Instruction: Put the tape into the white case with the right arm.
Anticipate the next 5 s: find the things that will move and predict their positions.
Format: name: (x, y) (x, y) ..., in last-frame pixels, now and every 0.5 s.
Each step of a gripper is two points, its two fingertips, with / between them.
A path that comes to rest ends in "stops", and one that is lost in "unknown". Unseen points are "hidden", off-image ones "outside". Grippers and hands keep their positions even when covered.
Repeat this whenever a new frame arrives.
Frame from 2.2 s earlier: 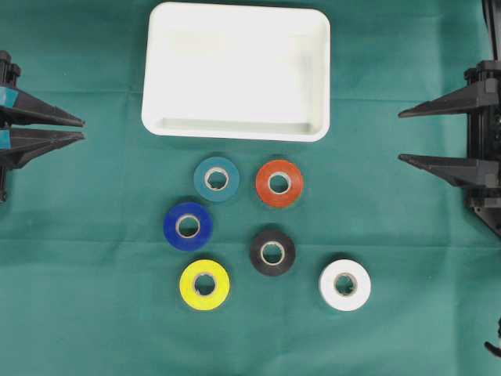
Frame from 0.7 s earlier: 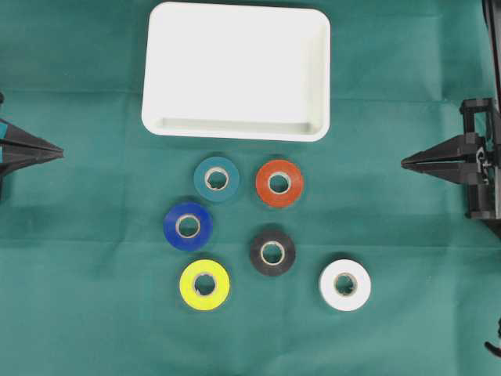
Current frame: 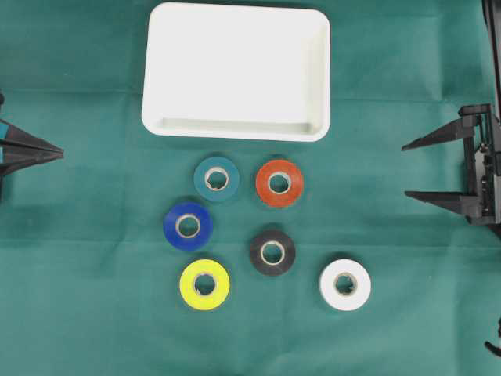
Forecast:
robot's right gripper: (413, 193)/(409, 153) (417, 213)/(409, 175) (399, 215)/(391, 181) (330, 226)/(322, 192) (252, 238)/(245, 205) (212, 250)/(205, 218) (195, 254)/(188, 222) (204, 254)/(197, 223) (200, 259)/(192, 229) (200, 249)/(198, 243) (200, 249)/(198, 243)

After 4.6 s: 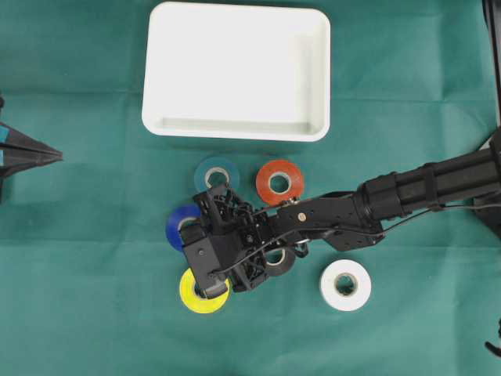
blue tape roll: (189, 228) (189, 226) (183, 220) (182, 162) (186, 73) (192, 67) (198, 60) stops
robot's right gripper: (200, 249)/(198, 244) (199, 248)/(197, 243) (194, 245)/(192, 239) (189, 184)/(189, 177) (192, 93)/(192, 87) (200, 55)/(201, 49) (197, 70)/(203, 36) (217, 84)/(224, 44) (307, 99)/(315, 58) (347, 118)/(354, 79) (356, 130)/(363, 92)

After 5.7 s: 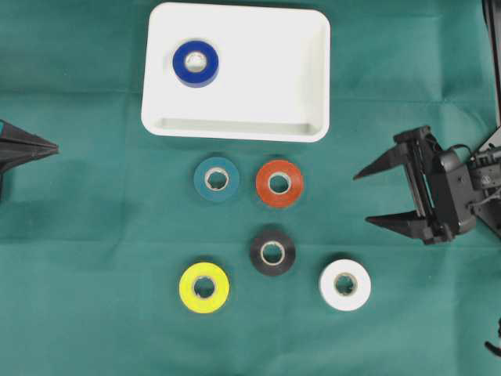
black tape roll: (272, 252) (272, 252) (272, 252) (272, 252) (272, 252) (272, 252) (272, 250) (268, 247) (262, 244) (248, 183) (241, 120)
robot's right gripper: (373, 221)/(363, 181) (371, 225)/(361, 187) (322, 237)/(312, 200) (275, 254)/(264, 217) (275, 252)/(264, 216) (271, 248)/(261, 212) (271, 240)/(266, 222) (269, 234)/(268, 229) (260, 235)/(259, 230) (252, 174)/(252, 169) (250, 59)/(251, 54)

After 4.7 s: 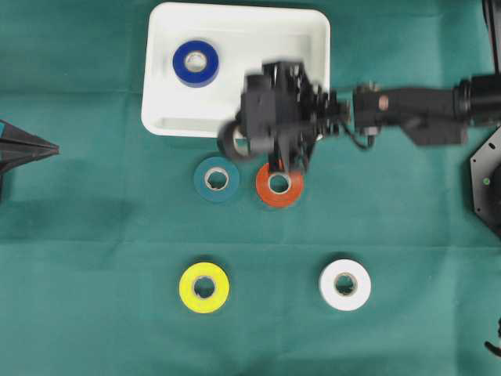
black tape roll: (240, 140) (242, 105) (244, 70) (249, 43) (263, 42) (276, 41) (293, 38) (299, 36) stops
robot's right gripper: (244, 123)/(244, 118) (254, 29)/(256, 24) (255, 28)/(257, 23) (251, 43)/(262, 9) (268, 52)/(277, 21) (329, 77)/(339, 46) (393, 107)/(404, 75) (417, 115)/(429, 83) (405, 177)/(406, 143) (405, 191)/(403, 158) (364, 203)/(360, 170)

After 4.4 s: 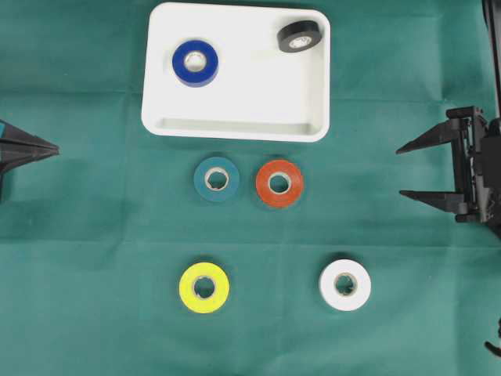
red tape roll: (279, 183) (279, 183) (279, 183) (279, 184) (278, 185) (277, 186) (274, 184) (265, 174) (262, 152) (259, 99) (256, 47)
robot's right gripper: (406, 190)/(405, 156) (377, 200)/(373, 167) (318, 211)/(314, 179) (290, 213)/(285, 183) (287, 216)/(283, 187) (284, 207)/(282, 188) (282, 201)/(281, 194) (272, 196)/(272, 190) (265, 171)/(265, 165) (261, 82)/(263, 76) (257, 68)/(259, 63)

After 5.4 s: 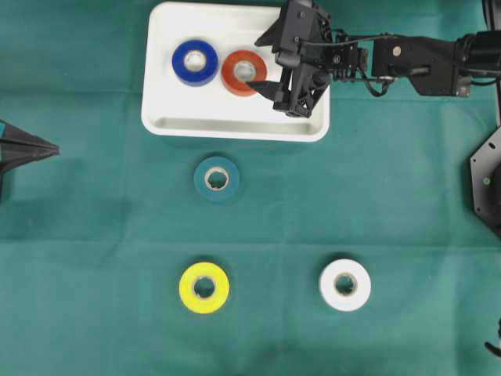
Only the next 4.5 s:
robot's right gripper: (252, 83)/(263, 48) (275, 93)/(287, 58) (348, 111)/(360, 76) (391, 123)/(404, 89) (393, 137)/(403, 102) (397, 177)/(400, 139) (412, 219)/(405, 180) (415, 231)/(404, 192) (400, 254)/(386, 216) (362, 286)/(344, 249)

